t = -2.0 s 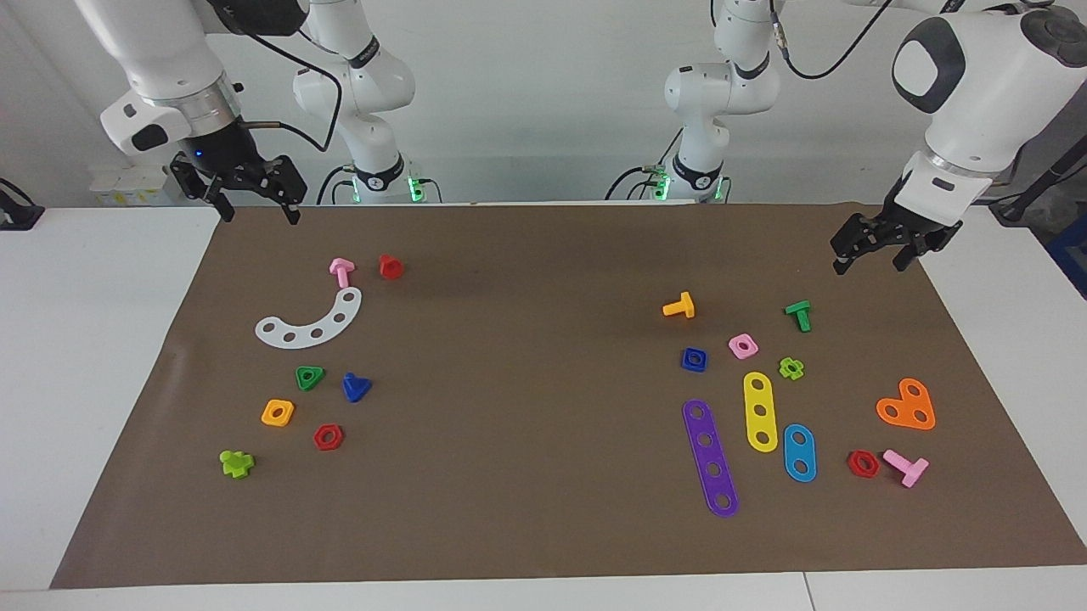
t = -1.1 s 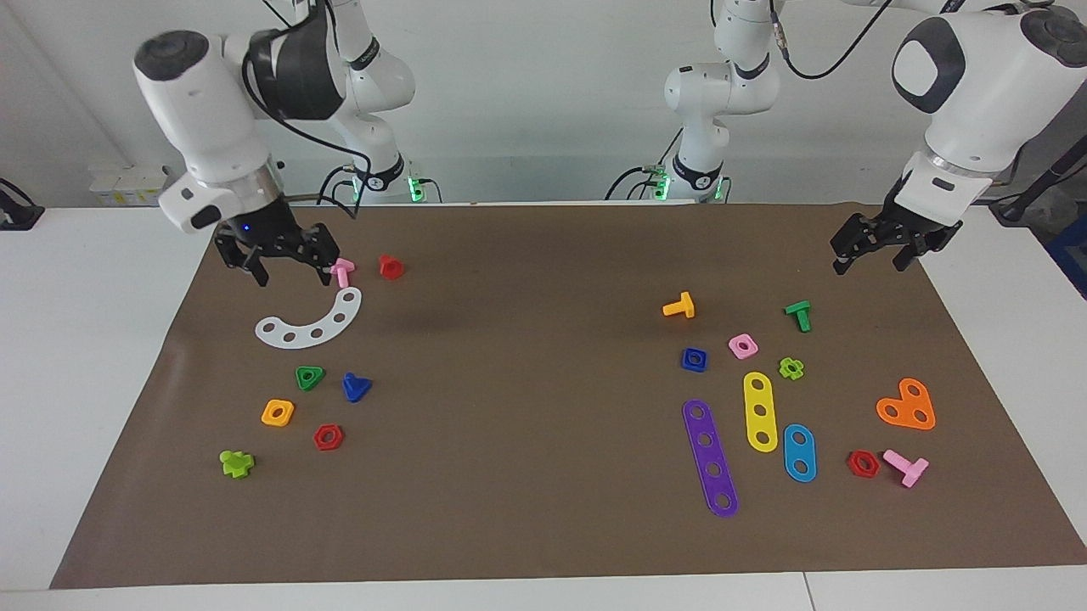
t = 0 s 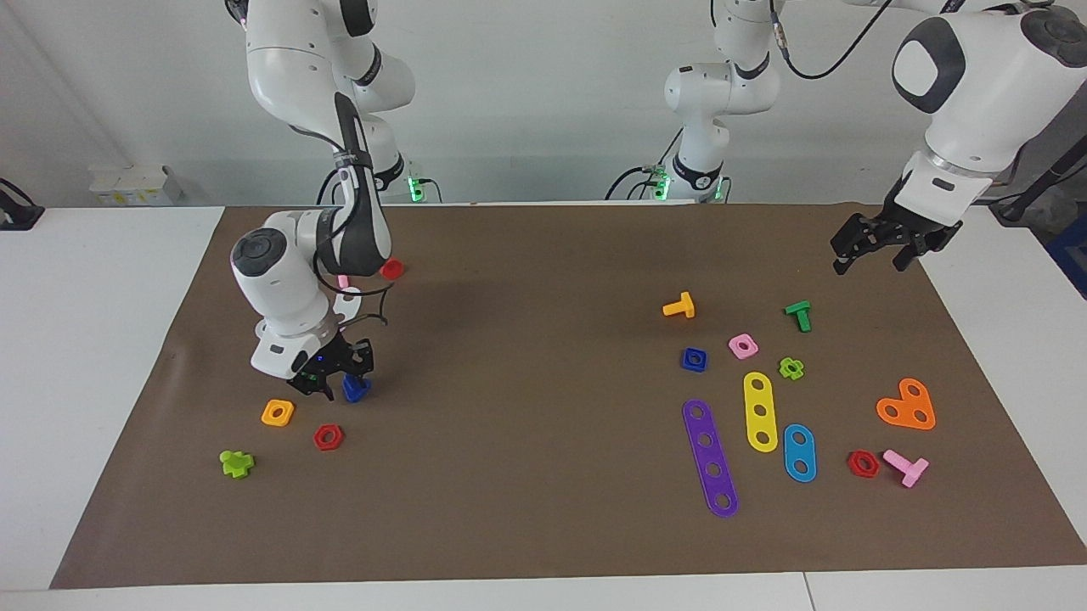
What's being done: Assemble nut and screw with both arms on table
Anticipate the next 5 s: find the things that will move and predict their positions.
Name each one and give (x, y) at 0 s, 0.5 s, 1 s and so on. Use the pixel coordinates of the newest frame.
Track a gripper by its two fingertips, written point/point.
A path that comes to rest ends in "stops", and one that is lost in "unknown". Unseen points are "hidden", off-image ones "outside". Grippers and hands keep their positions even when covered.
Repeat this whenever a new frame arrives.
blue triangle-head screw: (357, 387) (355, 387) (357, 386) (410, 363) (541, 346) (591, 365) (616, 370) stops
robot's left gripper: (843, 269)/(899, 265) (843, 269)/(899, 265) (843, 269)/(899, 265) (843, 269)/(899, 265) (843, 269)/(899, 265) (842, 269)/(898, 265) (829, 265)/(886, 263) (821, 264)/(878, 263) (774, 272)/(823, 278) (719, 331)/(763, 339) (683, 357)/(722, 367)
robot's right gripper: (332, 397)/(362, 385) (340, 395)/(361, 387) (346, 394)/(356, 391) (393, 365)/(404, 363) (548, 343)/(558, 342) (601, 373)/(610, 371) (611, 374)/(620, 372) (596, 376)/(633, 370) (482, 338)/(538, 339) (361, 300)/(416, 301) (287, 271)/(339, 272)

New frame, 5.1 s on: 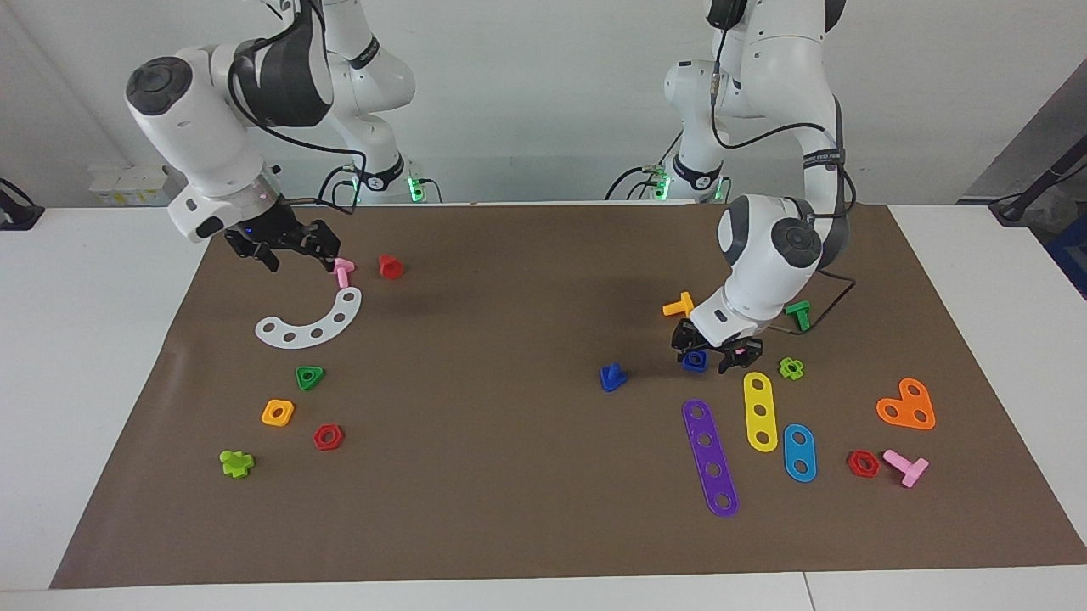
blue square nut: (693, 360) (693, 360) (693, 360) (696, 360) (681, 359) (641, 356) (618, 361) stops
robot's left gripper: (682, 358)/(721, 369) (682, 359)/(717, 370) (682, 358)/(714, 368) (686, 360)/(707, 367) (678, 363)/(700, 368) (625, 357)/(648, 360) (607, 367)/(630, 369) (605, 367)/(628, 368) (606, 371)/(628, 372) (596, 370)/(641, 371) (673, 377)/(721, 373)
robot's right gripper: (278, 268)/(330, 269) (231, 256)/(285, 255) (199, 233)/(262, 232) (197, 239)/(261, 239) (198, 238)/(262, 238) (199, 239)/(263, 239) (202, 239)/(265, 239) (212, 239)/(273, 238) (206, 225)/(268, 224) stops

